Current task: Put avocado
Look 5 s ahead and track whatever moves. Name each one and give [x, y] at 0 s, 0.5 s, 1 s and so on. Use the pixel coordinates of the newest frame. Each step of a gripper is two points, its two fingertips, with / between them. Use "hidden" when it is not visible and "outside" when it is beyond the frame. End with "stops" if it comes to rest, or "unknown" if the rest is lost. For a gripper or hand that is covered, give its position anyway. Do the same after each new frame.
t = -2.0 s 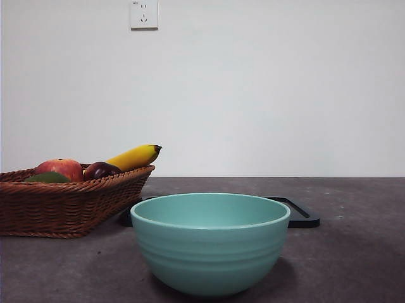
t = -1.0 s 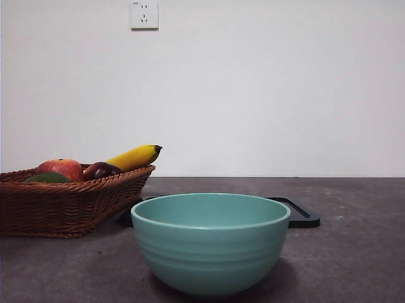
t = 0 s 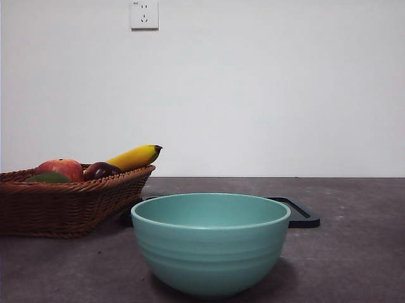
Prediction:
green avocado: [49, 188] [49, 188] [49, 188] [49, 188] [49, 188] [46, 189] [47, 173] [82, 103] [143, 96] [193, 176] [206, 218]
left gripper: outside outside [0, 80]/[35, 69] [12, 152]/[61, 145] [24, 191]/[70, 187] [25, 199]/[62, 198] [32, 181]/[66, 179] [63, 104]/[110, 99] [124, 103]/[175, 92] [176, 181]/[226, 179] [194, 207]/[243, 209]

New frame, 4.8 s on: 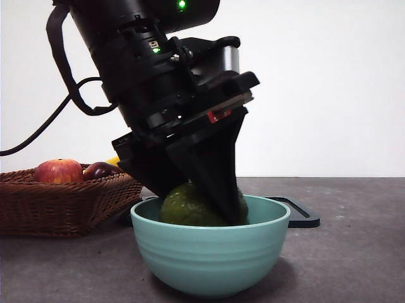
green avocado: [204, 213] [210, 225] [213, 233] [214, 234] [214, 234] [214, 234] [214, 232] [201, 202] [207, 171] [217, 177] [216, 188]
teal bowl: [210, 244] [209, 244] [209, 244] [210, 244] [210, 244] [210, 244] [211, 242] [196, 211] [205, 176] [218, 179] [218, 190]
left gripper: [187, 217]/[236, 222] [203, 195]/[251, 193] [174, 125]/[217, 113] [65, 43]/[89, 20] outside outside outside outside outside outside outside
right gripper: outside outside outside outside [320, 36]/[353, 83] [251, 153]/[286, 167] [231, 211]/[250, 211] [226, 189]/[234, 188] [235, 161]/[240, 160] [244, 170]/[248, 170] [239, 165]/[251, 167]

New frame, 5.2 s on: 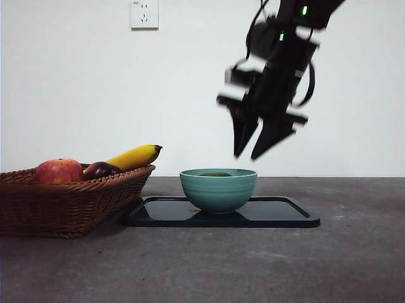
right gripper: [237, 157]/[253, 159] [289, 8]/[308, 17] outside outside outside outside outside outside outside outside outside

